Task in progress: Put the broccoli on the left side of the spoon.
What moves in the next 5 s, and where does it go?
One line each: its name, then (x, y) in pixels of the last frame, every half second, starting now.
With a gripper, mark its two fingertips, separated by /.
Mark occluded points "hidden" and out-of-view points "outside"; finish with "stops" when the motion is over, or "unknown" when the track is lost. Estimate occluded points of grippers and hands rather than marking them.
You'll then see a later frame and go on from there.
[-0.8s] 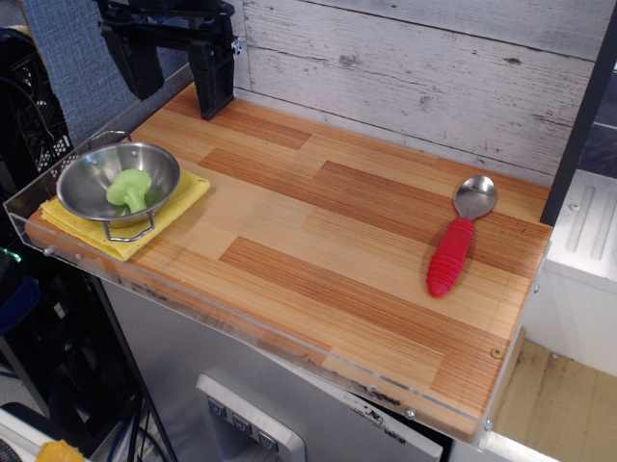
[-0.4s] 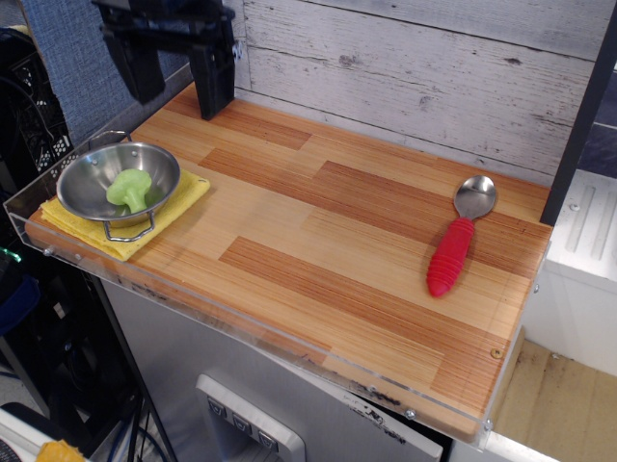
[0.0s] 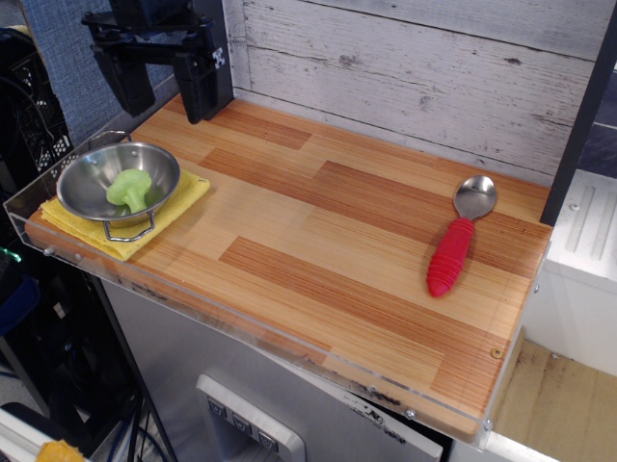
green toy broccoli: (129, 189) (129, 189) (129, 189) (124, 178) (115, 161) (125, 147) (208, 144) (291, 140) (344, 152) (374, 181) (393, 198)
black robot gripper: (138, 114)/(198, 122) (112, 134)/(170, 144) (86, 154)/(142, 166) (77, 164)/(129, 174) (79, 166)/(127, 174) (97, 166)/(141, 174) (180, 161)/(222, 172) (262, 156)/(303, 170) (314, 165)/(354, 181) (342, 192)/(380, 210) (350, 198)/(391, 217)

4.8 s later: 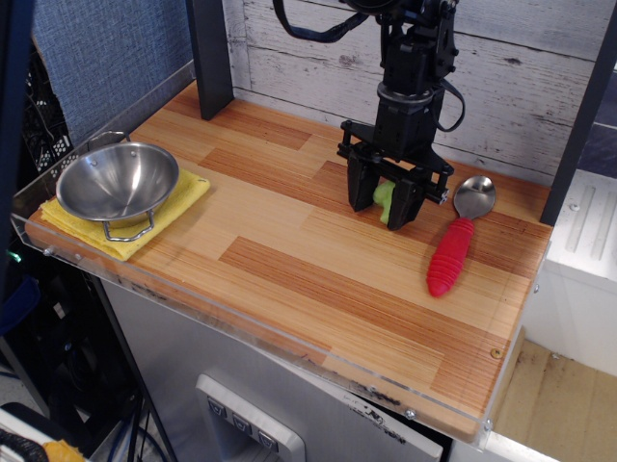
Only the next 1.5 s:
black robot gripper: (359, 209)/(396, 228) (337, 181)/(383, 200) (315, 154)/(370, 172) (293, 126)/(356, 143)

